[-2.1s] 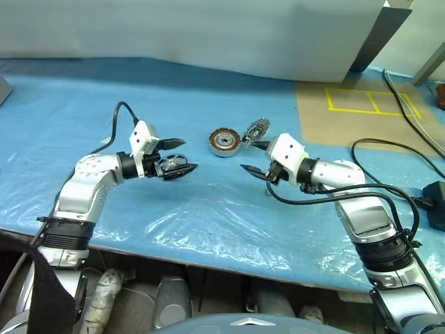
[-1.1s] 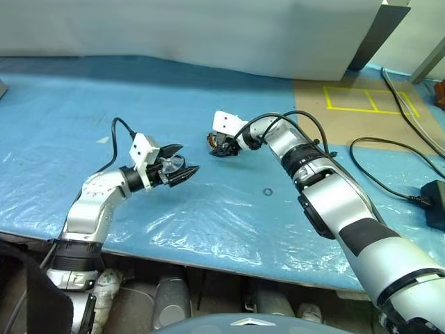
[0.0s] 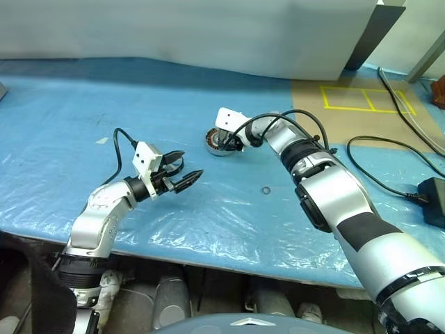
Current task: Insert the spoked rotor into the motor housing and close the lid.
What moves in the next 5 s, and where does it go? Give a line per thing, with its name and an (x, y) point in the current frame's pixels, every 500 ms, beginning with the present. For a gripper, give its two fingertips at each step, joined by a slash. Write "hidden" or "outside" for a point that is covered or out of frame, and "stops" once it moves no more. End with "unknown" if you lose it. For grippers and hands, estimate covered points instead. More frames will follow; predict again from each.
motor housing with copper coils: (220, 141) (220, 142) (222, 142) (223, 142) (223, 142) (225, 150) (226, 171) (222, 193) stops
round grey motor lid: hidden hidden hidden hidden hidden hidden (251, 144) (229, 154) (226, 154) (224, 153) (227, 154)
left gripper: (185, 152)/(204, 170) (185, 154)/(204, 173) (186, 160)/(205, 177) (188, 161)/(207, 179) (190, 161)/(208, 180) (191, 161)/(209, 180) (192, 162)/(210, 180) (193, 162)/(211, 180) (196, 163)/(213, 183) (200, 164)/(216, 186) (210, 164)/(224, 189)
right gripper: (222, 136)/(220, 147) (218, 136)/(212, 145) (220, 138)/(213, 150) (224, 141)/(218, 152) (226, 140)/(221, 150) (232, 144)/(225, 152) (237, 160)/(227, 169) (234, 180)/(224, 191) (242, 164)/(236, 185) (249, 148)/(249, 179) (275, 169)/(257, 187)

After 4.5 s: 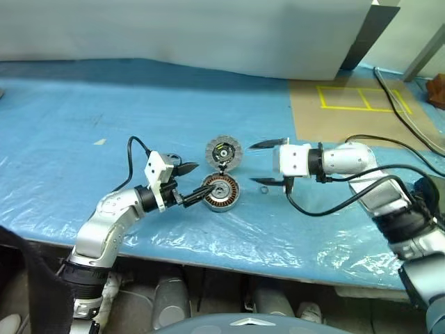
small ring washer: (264, 190) (267, 191) (268, 190) (266, 194) (255, 193) (226, 187) (224, 189) stops
left gripper: (200, 164)/(216, 186) (210, 164)/(224, 189) (209, 175)/(220, 203) (211, 170)/(222, 198) (211, 171)/(222, 200) (200, 183)/(211, 213) (201, 180)/(213, 210) (202, 178)/(215, 207) (203, 175)/(217, 203) stops
right gripper: (249, 148)/(249, 179) (275, 169)/(257, 187) (272, 176)/(255, 196) (263, 190)/(258, 196) (254, 189)/(250, 194) (225, 182)/(221, 190) (223, 184)/(220, 191) (220, 186)/(218, 193) (222, 181)/(219, 195) (218, 178)/(218, 184) (221, 186)/(220, 189)

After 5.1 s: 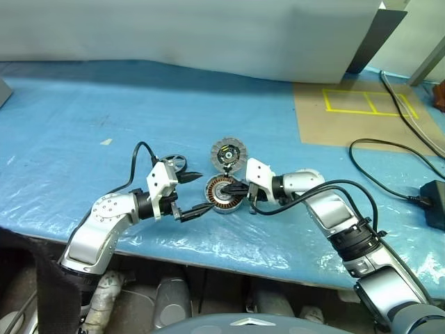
left gripper: (203, 175)/(216, 203) (200, 179)/(213, 207) (201, 179)/(213, 208) (202, 180)/(214, 208) (200, 171)/(213, 198) (178, 144)/(194, 168) (144, 144)/(147, 172) (173, 149)/(170, 176) (176, 149)/(175, 174) (178, 148)/(177, 170) (175, 153)/(175, 165)
right gripper: (222, 189)/(220, 191) (220, 190)/(219, 192) (220, 187)/(219, 189) (220, 183)/(220, 185) (222, 187)/(222, 190) (227, 186)/(227, 189) (229, 188)/(228, 190) (235, 186)/(234, 188) (244, 179)/(244, 181) (243, 179)/(243, 181) (243, 182)/(243, 185)

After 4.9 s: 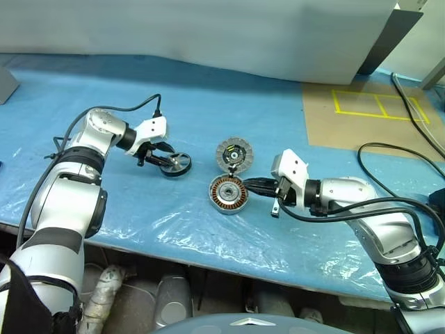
spoked rotor: (175, 165) (175, 166) (177, 166) (195, 155) (211, 168) (225, 186) (228, 189) (229, 191) (231, 193) (229, 193) (227, 193)
left gripper: (175, 152)/(175, 164) (177, 159)/(175, 170) (178, 159)/(177, 169) (195, 147)/(193, 158) (210, 159)/(207, 172) (223, 176)/(220, 189) (227, 178)/(222, 193) (227, 176)/(222, 194) (227, 174)/(221, 196) (218, 166)/(217, 186) (208, 156)/(212, 176)
right gripper: (243, 182)/(242, 184) (245, 186)/(245, 188) (247, 185)/(246, 187) (248, 180)/(248, 182) (251, 178)/(251, 180) (253, 176)/(253, 178) (255, 177)/(255, 179) (256, 177)/(255, 179) (256, 177)/(255, 179) (244, 180)/(243, 184) (228, 185)/(228, 189)

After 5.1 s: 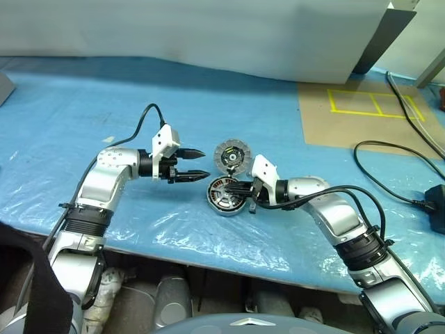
round grey motor lid: (232, 157) (233, 157) (233, 157) (234, 157) (239, 158) (246, 161) (244, 177) (240, 189) (238, 188) (235, 188) (232, 188)
left gripper: (206, 154)/(211, 174) (204, 142)/(211, 159) (202, 129)/(210, 142) (207, 132)/(213, 139) (224, 143)/(226, 145) (242, 144)/(243, 147) (237, 167)/(236, 170) (231, 170)/(230, 173) (214, 160)/(214, 162) (204, 158)/(204, 160) (207, 158)/(207, 160)
right gripper: (225, 186)/(225, 191) (232, 182)/(232, 186) (240, 180)/(240, 182) (254, 184)/(253, 186) (266, 192)/(264, 194) (272, 198)/(271, 200) (268, 195)/(267, 197) (275, 199)/(274, 201) (272, 178)/(265, 191) (259, 164)/(248, 186) (246, 170)/(237, 191)

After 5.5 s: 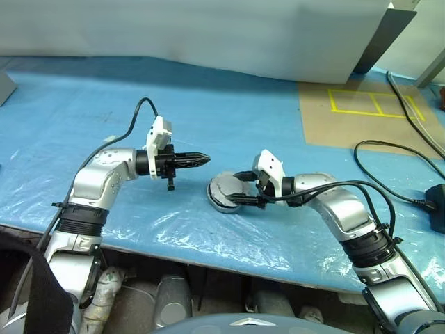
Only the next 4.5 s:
motor housing with copper coils: (226, 194) (223, 187) (218, 184) (215, 180) (214, 179) (214, 179) (215, 180) (216, 182) stops
round grey motor lid: (229, 189) (226, 183) (220, 180) (215, 175) (214, 175) (214, 175) (215, 176) (216, 177) stops
spoked rotor: (226, 192) (223, 185) (219, 183) hidden hidden hidden hidden hidden hidden hidden
left gripper: (210, 158)/(210, 160) (212, 157)/(212, 159) (210, 158)/(210, 159) (211, 157)/(211, 159) (212, 158)/(212, 160) (211, 164)/(211, 166) (207, 170)/(207, 172) (206, 172)/(206, 174) stops
right gripper: (233, 175)/(225, 197) (230, 169)/(221, 190) (224, 167)/(214, 184) (220, 163)/(208, 181) (218, 163)/(207, 182) (217, 163)/(206, 182) (219, 164)/(208, 184) (220, 166)/(209, 185) (222, 163)/(210, 183) (227, 157)/(212, 176)

